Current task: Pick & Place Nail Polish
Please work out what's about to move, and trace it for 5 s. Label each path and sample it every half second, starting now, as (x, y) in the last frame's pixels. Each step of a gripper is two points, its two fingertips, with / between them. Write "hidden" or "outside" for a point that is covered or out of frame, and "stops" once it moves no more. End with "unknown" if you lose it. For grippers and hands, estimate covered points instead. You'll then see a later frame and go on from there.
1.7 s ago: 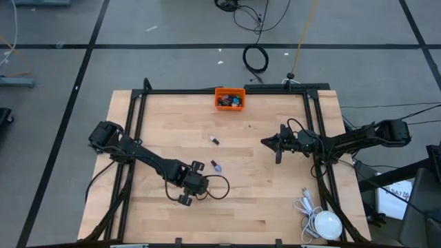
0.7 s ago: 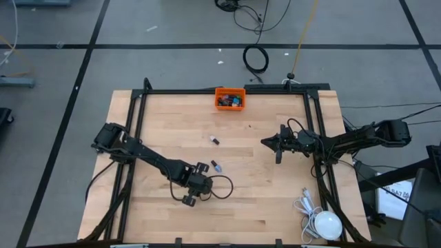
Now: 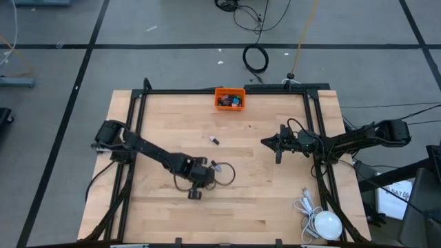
pink nail polish bottle: hidden hidden hidden (205, 172) (206, 170) (218, 136) (232, 93) (228, 93) hidden (225, 98) (225, 98)
robot's left gripper: (204, 181)/(204, 182) (211, 143)/(211, 145) (209, 161)/(208, 161) (205, 176)/(203, 177) (207, 174)/(205, 175) (224, 125)/(224, 127) (230, 96)/(231, 97) (225, 94)/(228, 97) (219, 93)/(226, 102) (212, 123)/(214, 136) (219, 133)/(216, 147)

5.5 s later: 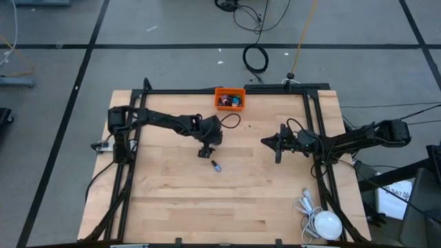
robot's left gripper: (217, 137)/(215, 149) (213, 139)/(213, 145) (213, 139)/(213, 140) (222, 133)/(222, 135) (225, 152)/(223, 154) (213, 174)/(210, 176) (213, 174)/(211, 176) (236, 115)/(237, 117) (231, 88)/(232, 88) (228, 87)/(231, 89) (233, 90)/(236, 95)

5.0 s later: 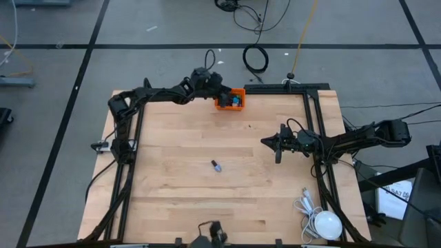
blue nail polish bottle: (216, 166) (216, 166) (216, 166) (216, 166) (216, 167) (217, 172) (218, 178) (219, 181) (225, 176) (230, 171) (234, 128)
robot's left gripper: (233, 90)/(236, 95) (227, 140)/(224, 147) (217, 156)/(213, 164) (216, 158)/(212, 166) (214, 162)/(212, 165) (216, 162)/(215, 163) (226, 168)/(225, 169) (218, 183)/(216, 184) (218, 183)/(216, 184) (220, 182)/(218, 183) (231, 128)/(231, 130)

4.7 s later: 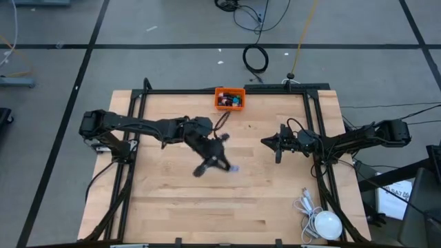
blue nail polish bottle: (232, 169) (231, 115) (227, 96) stops
robot's left gripper: (230, 168)/(229, 170) (229, 109)/(229, 110) (223, 99)/(224, 100) (222, 97)/(226, 103) (207, 122)/(207, 131) (182, 133)/(182, 143) (178, 136)/(179, 146) (177, 137)/(179, 146) (175, 139)/(177, 148) stops
robot's right gripper: (261, 141)/(261, 141) (261, 141)/(261, 140) (261, 140)/(261, 140) (261, 140)/(261, 140) (261, 141)/(261, 141) (262, 137)/(262, 137) (269, 134)/(269, 134) (278, 131)/(278, 131) (278, 135)/(278, 135) (278, 138)/(278, 138) (277, 141)/(277, 141)

